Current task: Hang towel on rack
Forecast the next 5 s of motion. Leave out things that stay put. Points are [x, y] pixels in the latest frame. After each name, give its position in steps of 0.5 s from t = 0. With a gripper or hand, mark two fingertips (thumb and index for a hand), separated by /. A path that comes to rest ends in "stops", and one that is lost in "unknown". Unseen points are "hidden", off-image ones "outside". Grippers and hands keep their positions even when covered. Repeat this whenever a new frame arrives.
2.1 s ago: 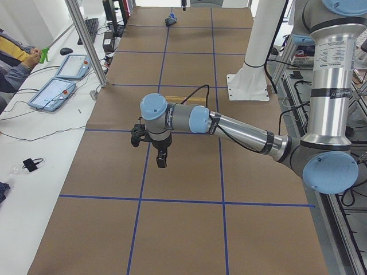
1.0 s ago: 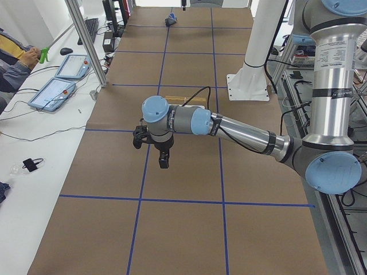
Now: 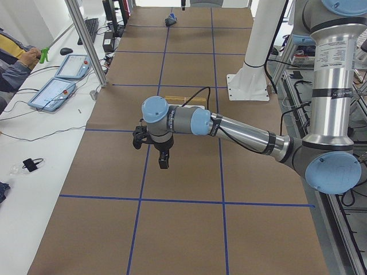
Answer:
robot's right gripper: [184, 10]/[184, 6] [181, 12]/[182, 8] [176, 17]/[176, 12] [172, 13]/[170, 10] [169, 15]/[167, 12] [167, 20]/[164, 19] [168, 20]/[165, 19] [169, 21]/[163, 20] [170, 21]/[165, 20] [171, 21]/[167, 20] [167, 20]/[167, 19]

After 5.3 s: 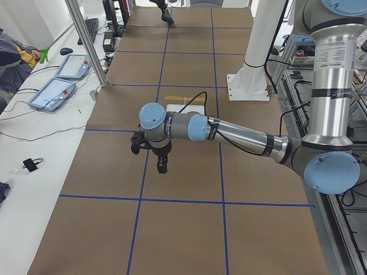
grey and blue towel: [167, 17] [168, 15] [169, 14] [169, 21] [169, 29] hidden hidden hidden hidden [163, 62] [163, 62]
robot's left gripper: [164, 170]/[167, 151] [162, 168]/[165, 149] [154, 161]/[159, 143] [139, 143]/[142, 125] [144, 116]/[140, 99] [158, 85]/[146, 72] [169, 67]/[156, 56] [174, 61]/[161, 52] stops
robot's right gripper: [164, 13]/[164, 13] [164, 1]/[164, 1] outside [167, 8]/[167, 8] [167, 20]/[167, 20] [167, 27]/[168, 27] [168, 33]/[168, 33] [166, 37]/[166, 37] [163, 41]/[163, 41] stops

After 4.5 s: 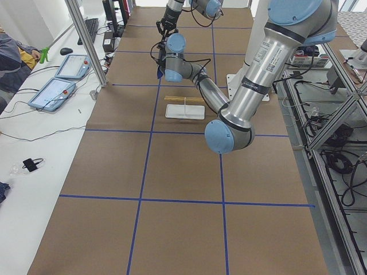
grey and blue towel: [163, 62] [163, 62] [164, 62] [164, 62] [164, 62] [165, 66] [168, 73] [172, 77] [176, 81] [180, 86] [182, 91]
person's hand: [38, 52]/[41, 54] [38, 52]/[41, 54] [38, 52]/[41, 54] [19, 41]/[22, 40] [25, 44]/[27, 44] [38, 52]/[41, 54] stops
robot's left gripper: [176, 58]/[162, 50] [175, 59]/[162, 51] [175, 59]/[162, 51] [174, 56]/[163, 51] [169, 54]/[168, 54] [169, 54]/[169, 54] [169, 53]/[168, 53] [176, 51]/[176, 51] [187, 64]/[187, 64] [189, 72]/[189, 72] [187, 78]/[187, 78]
robot's right gripper: [162, 42]/[163, 42] [163, 43]/[163, 43] [162, 42]/[163, 43] [163, 42]/[163, 42] [163, 42]/[163, 43] [162, 42]/[164, 43] [163, 34]/[174, 39] [170, 26]/[183, 30] [174, 28]/[183, 28] [177, 28]/[182, 23] [178, 20]/[180, 13]

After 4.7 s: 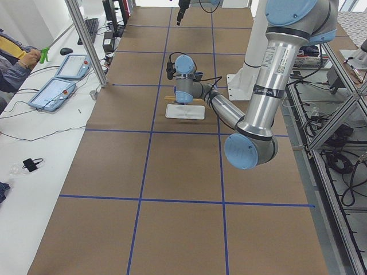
grey and blue towel: [182, 89] [182, 93] [183, 97] [182, 99] [181, 102] stops
person's hand: [38, 52]/[41, 54] [38, 52]/[41, 54] [38, 52]/[41, 54] [38, 52]/[41, 54] [38, 52]/[41, 54] [38, 52]/[41, 54] [34, 49]/[36, 50] [23, 43]/[26, 42] [12, 38]/[15, 34] outside outside
robot's left gripper: [189, 75]/[189, 75] [183, 81]/[183, 81] [177, 93]/[177, 93] [175, 100]/[175, 100] [175, 104]/[175, 104] [175, 112]/[174, 102] [160, 116]/[159, 100] [136, 140]/[139, 123] [133, 167]/[141, 151] [150, 160]/[156, 144] [159, 175]/[165, 158]
robot's right gripper: [178, 25]/[181, 18] [177, 18]/[179, 12] [177, 17]/[179, 11] [176, 17]/[178, 10] [176, 16]/[178, 10] [176, 16]/[178, 9] [175, 13]/[177, 7] [173, 9]/[174, 2] [173, 7]/[174, 0] [178, 8]/[178, 2] [181, 9]/[181, 4]

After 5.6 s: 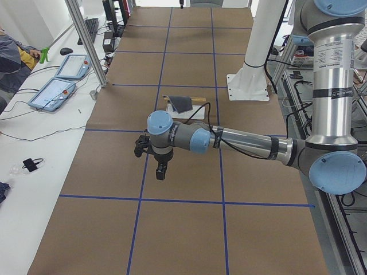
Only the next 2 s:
robot's left gripper: [162, 177]/[167, 160] [160, 170]/[166, 153] stops

